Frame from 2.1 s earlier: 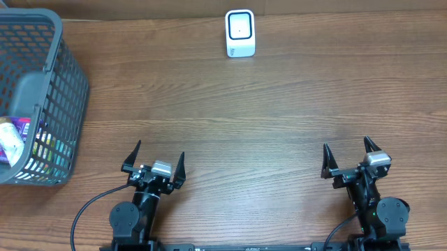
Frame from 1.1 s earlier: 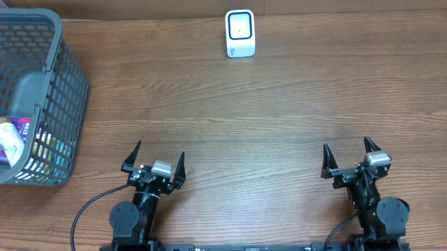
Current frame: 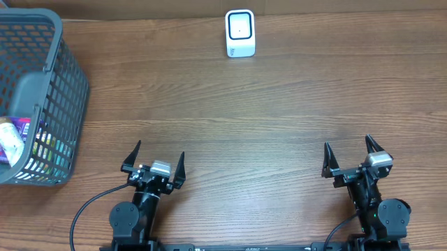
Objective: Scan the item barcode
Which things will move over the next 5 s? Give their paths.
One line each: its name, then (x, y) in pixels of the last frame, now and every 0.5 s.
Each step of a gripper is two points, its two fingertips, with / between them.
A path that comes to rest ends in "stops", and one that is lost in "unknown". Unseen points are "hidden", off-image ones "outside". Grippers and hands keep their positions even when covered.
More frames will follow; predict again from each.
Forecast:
robot's left gripper: (141, 143)/(178, 153) (129, 139)/(170, 144) (117, 97)/(162, 103) (122, 60)/(165, 65) (12, 78)/(54, 51) outside (0, 149)/(17, 121) (6, 165)/(20, 143) (15, 153)/(15, 152) outside outside
robot's right gripper: (326, 143)/(365, 136) (329, 140)/(369, 132) (338, 116)/(382, 107) (327, 102)/(368, 94) (320, 103)/(358, 95) (320, 106)/(357, 98) (321, 108)/(358, 99) (319, 111)/(355, 104) stops

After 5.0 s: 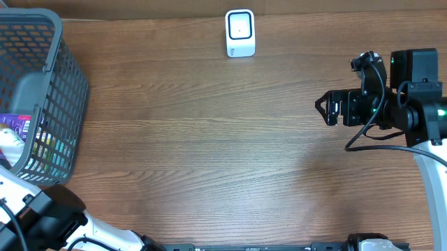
white tube with gold cap: (10, 144) (10, 144) hidden (12, 143) (51, 109) (117, 52) (167, 81) (193, 97) (203, 105) (219, 101) (223, 100)
robot's left gripper: outside outside/(9, 122) (12, 168)/(31, 145) (26, 158)/(28, 156) outside (126, 45)/(129, 44) (172, 88)/(174, 88) (188, 106)/(190, 106) (193, 103)/(204, 103) (182, 84)/(182, 84) (156, 38)/(162, 35)

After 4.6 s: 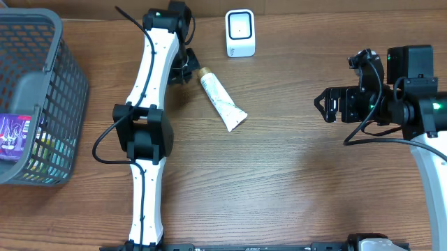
green snack pouch: (43, 149) (43, 149) (43, 149) (43, 149) (43, 149) hidden hidden (30, 130) (25, 68) (95, 76) (191, 124)
teal packet: (59, 153) (59, 153) (59, 153) (59, 153) (59, 153) (59, 152) (59, 149) (58, 144) stops
robot's left gripper: (182, 82)/(183, 82) (96, 33)/(112, 23) outside (18, 148)/(37, 126) (39, 164)/(56, 148) (30, 159)/(51, 143) (39, 150)/(39, 150) (15, 114)/(15, 114) outside (131, 52)/(131, 52) (190, 119)/(190, 119)

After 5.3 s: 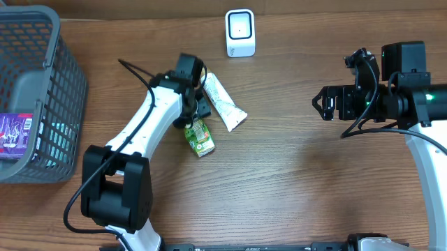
purple packet: (15, 136) (15, 136) (15, 136) hidden (15, 136) (19, 132) stops
robot's left gripper: (186, 121)/(201, 114) (69, 63)/(99, 40) (0, 150)/(17, 118) (24, 146)/(41, 118) (31, 157)/(53, 129) (45, 158)/(64, 136) (58, 143)/(58, 143) (32, 129)/(32, 129) (5, 134)/(30, 112) (30, 141)/(37, 136) (11, 124)/(11, 124)

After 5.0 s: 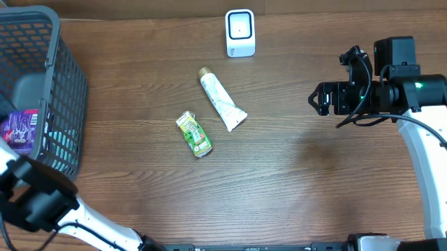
purple packet: (22, 132) (22, 133) (20, 137) (21, 140) (22, 135) hidden (149, 87) (160, 97) (172, 107) stops
teal packet: (60, 148) (60, 149) (59, 153) (61, 158) (61, 158) (61, 158) hidden hidden hidden (61, 158) (61, 158)
gray plastic basket: (38, 95) (37, 96) (37, 101) (37, 106) stops
robot's left gripper: (1, 116)/(1, 116) outside/(5, 136) (8, 171)/(14, 147) (21, 152)/(21, 151) (5, 135)/(5, 135) (3, 65)/(4, 65) (136, 95)/(136, 95) (151, 110)/(163, 104) (103, 72)/(138, 53) outside/(6, 126) (36, 169)/(59, 142)

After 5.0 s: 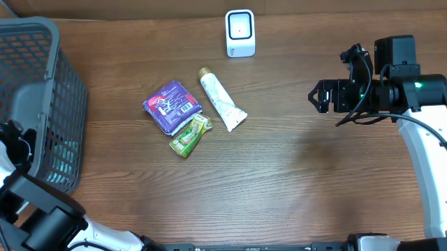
teal packet: (61, 158) (59, 160) (35, 151) (103, 147) (171, 144) (239, 140) (237, 142) (235, 143) (233, 144) (232, 148) (231, 150)
robot's left gripper: (36, 169)/(59, 142) (52, 165)/(64, 152) (41, 151)/(42, 150) outside/(0, 51) (192, 67)/(193, 67) (237, 125)/(249, 126) (214, 78)/(240, 76) (156, 50)/(196, 40) stops
robot's right gripper: (311, 102)/(344, 99) (311, 104)/(344, 101) (311, 104)/(344, 101) (311, 104)/(344, 101) (310, 101)/(344, 97) (310, 100)/(344, 97) (301, 99)/(330, 98) (250, 135)/(273, 146) (231, 145)/(252, 158) (238, 149)/(242, 152) (259, 149)/(259, 149)

